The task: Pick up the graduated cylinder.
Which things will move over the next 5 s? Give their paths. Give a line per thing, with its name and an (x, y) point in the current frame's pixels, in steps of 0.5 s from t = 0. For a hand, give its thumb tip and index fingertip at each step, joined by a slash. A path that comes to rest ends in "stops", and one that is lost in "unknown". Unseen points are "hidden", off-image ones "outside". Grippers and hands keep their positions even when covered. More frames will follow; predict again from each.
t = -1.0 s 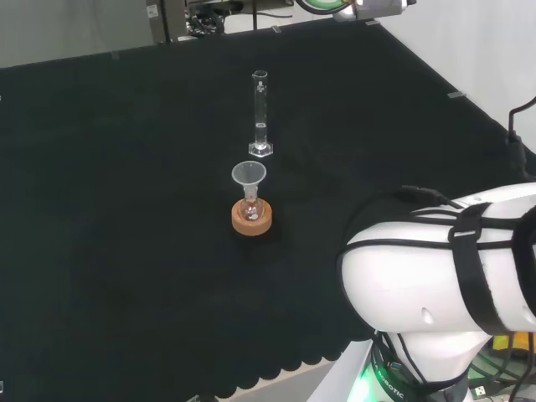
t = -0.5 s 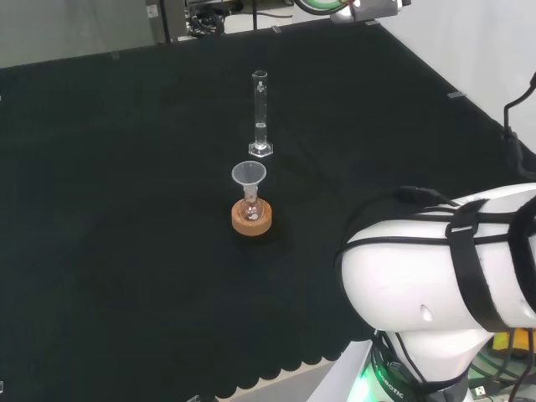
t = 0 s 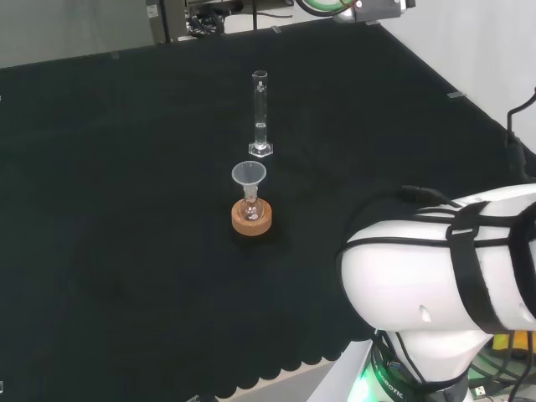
five-fingered robot hand: outside outside (285, 10)/(295, 0) (283, 20)/(292, 2) (280, 32)/(290, 7) (279, 53)/(288, 27) (279, 75)/(283, 46) (277, 94)/(278, 63) (272, 102)/(271, 72) (266, 108)/(262, 77) (261, 112)/(256, 81)

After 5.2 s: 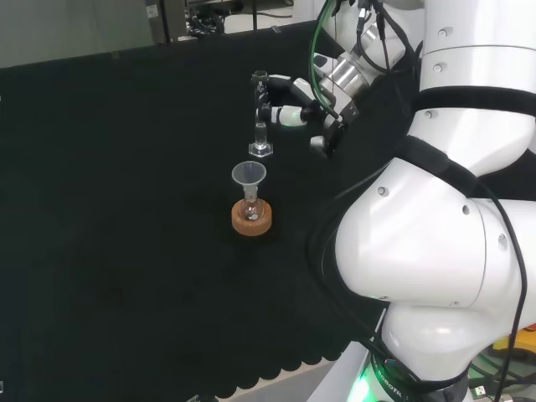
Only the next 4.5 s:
glass graduated cylinder: (260, 115) (260, 115) (260, 115) (260, 115) (260, 115) (261, 113) (261, 111) (262, 109) (266, 106) (276, 103)
five-fingered robot hand: (260, 112)/(255, 82) (257, 116)/(251, 85) (255, 118)/(249, 87) (254, 118)/(248, 90) (253, 117)/(246, 95) (253, 116)/(246, 98) (253, 115)/(248, 100) (253, 114)/(249, 102) (257, 112)/(253, 100) (265, 109)/(262, 98)

